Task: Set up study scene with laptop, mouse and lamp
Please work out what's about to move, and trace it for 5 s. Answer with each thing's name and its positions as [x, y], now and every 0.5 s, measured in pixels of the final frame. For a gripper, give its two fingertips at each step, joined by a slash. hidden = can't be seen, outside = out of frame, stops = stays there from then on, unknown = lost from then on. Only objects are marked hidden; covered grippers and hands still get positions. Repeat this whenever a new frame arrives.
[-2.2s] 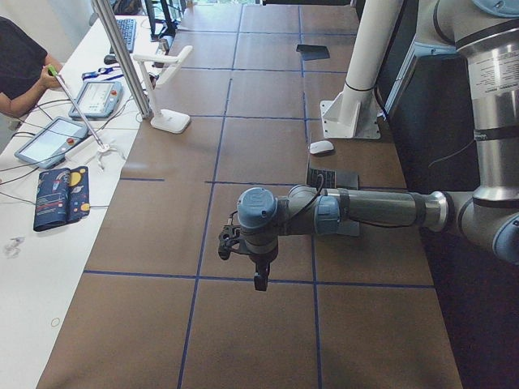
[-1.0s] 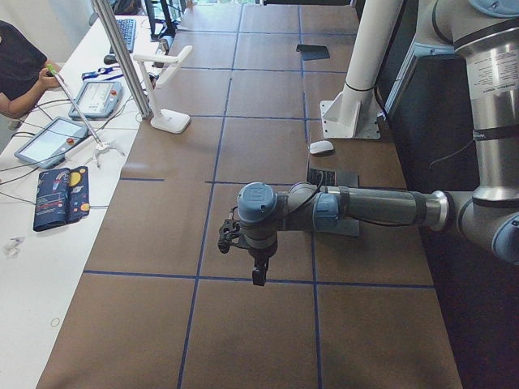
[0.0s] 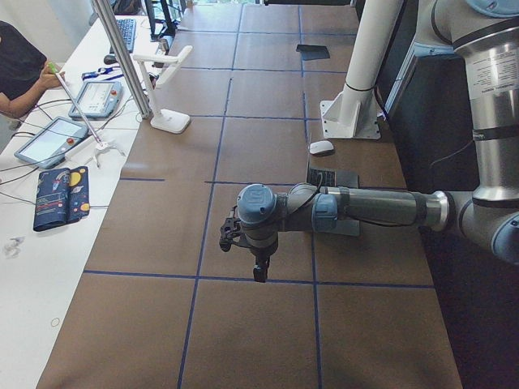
grey open laptop: [329, 201] [329, 201] [329, 201] [329, 201] [329, 201] [329, 201] [328, 201] [326, 202] [320, 199] [294, 186] [268, 173]
robot's left gripper: [264, 275]/[269, 247] [263, 245]/[268, 218] [279, 208]/[275, 184] [301, 180]/[288, 161] [314, 166]/[295, 154] [318, 165]/[296, 156] [318, 167]/[301, 162] [313, 168]/[308, 167] [303, 164]/[302, 164] [285, 156]/[283, 156] [255, 138]/[253, 138]

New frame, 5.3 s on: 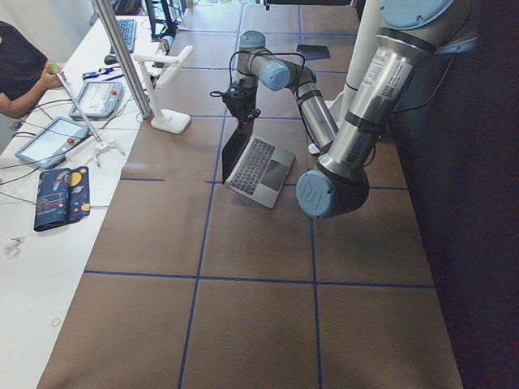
grey open laptop: [255, 166] [247, 143] [239, 120] [236, 117] [234, 115] stops
robot's left gripper: [242, 130]/[241, 129] [227, 109]/[225, 109] [224, 87]/[223, 87] [218, 82]/[217, 82] [216, 85]/[215, 85] [219, 83]/[209, 80] [217, 78]/[205, 74] [226, 80]/[213, 74] [237, 90]/[226, 82] [248, 98]/[239, 87] [253, 104]/[240, 89]
robot's right gripper: [268, 10]/[266, 5] [268, 10]/[266, 5] [268, 10]/[265, 5] [268, 10]/[265, 5] [268, 10]/[265, 5] [267, 12]/[265, 7] [264, 26]/[265, 22] [270, 42]/[272, 37] [285, 43]/[288, 38] [296, 45]/[299, 40] [300, 49]/[303, 43]

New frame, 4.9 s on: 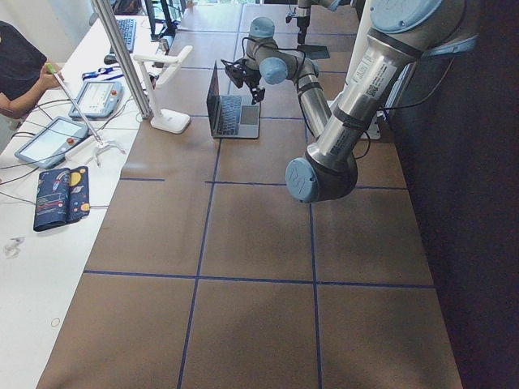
black mouse pad: [313, 52] [313, 52] [311, 54] [304, 59] [279, 68] [252, 78] [239, 83] [238, 84] stops
robot's left gripper: [253, 104]/[240, 89] [253, 106]/[241, 91] [255, 107]/[242, 92] [269, 112]/[257, 97] [277, 119]/[266, 104] [292, 129]/[282, 114] [299, 133]/[290, 119] [311, 139]/[302, 126] [322, 147]/[314, 135] stops
robot's right gripper: [300, 49]/[303, 43] [301, 49]/[303, 46] [301, 48]/[301, 48] [289, 54]/[289, 54] [260, 64]/[260, 64] [232, 74]/[233, 74] [225, 78]/[226, 78] [221, 73]/[227, 71] [218, 61]/[226, 59] stops

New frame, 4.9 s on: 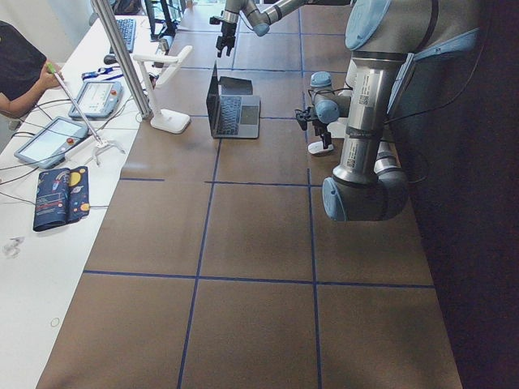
white computer mouse: [321, 148] [321, 148] [320, 147] [318, 146] [313, 141] [296, 125] [280, 108] [263, 95] [245, 85] [236, 80] [235, 82]
robot's left gripper: [325, 148]/[318, 136] [324, 151]/[317, 139] [323, 153]/[316, 141] [322, 152]/[317, 144] [316, 146]/[312, 137] [299, 126]/[298, 117] [280, 114]/[281, 105] [259, 99]/[260, 91] [242, 89]/[244, 81] [234, 85]/[236, 77] [234, 87]/[235, 79]
robot's right gripper: [220, 59]/[228, 57] [220, 59]/[228, 57] [220, 58]/[228, 57] [220, 58]/[228, 56] [219, 56]/[227, 55] [217, 51]/[225, 51] [217, 44]/[225, 43] [220, 42]/[228, 41] stops

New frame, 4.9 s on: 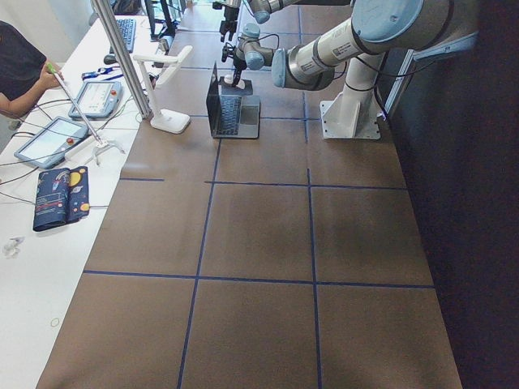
robot's left gripper: [233, 87]/[234, 79] [237, 87]/[238, 80] [238, 88]/[239, 76] [238, 79]/[239, 66] [239, 71]/[240, 57] [236, 79]/[237, 63] [235, 97]/[236, 80] [224, 113]/[227, 94] [216, 144]/[222, 124] [209, 191]/[219, 171] [217, 249]/[230, 226]
robot's right gripper: [223, 43]/[230, 42] [223, 44]/[230, 42] [223, 43]/[230, 42] [221, 41]/[229, 40] [223, 37]/[230, 36] [228, 31]/[235, 30] [242, 29]/[246, 28] [253, 28]/[256, 26] [254, 17]/[255, 11] [261, 11]/[260, 5] [263, 12]/[261, 6]

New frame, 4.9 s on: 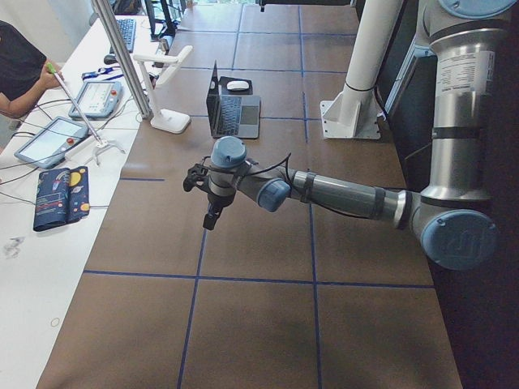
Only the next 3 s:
robot's left gripper: [214, 241]/[227, 219] [232, 265]/[244, 240] [247, 274]/[255, 245] [247, 270]/[254, 241] [245, 265]/[252, 237] [256, 269]/[263, 241] [266, 276]/[272, 247]
robot's right gripper: [263, 12]/[261, 6] [265, 13]/[264, 7] [268, 16]/[266, 10] [271, 7]/[268, 1] [271, 4]/outside [270, 3]/outside outside

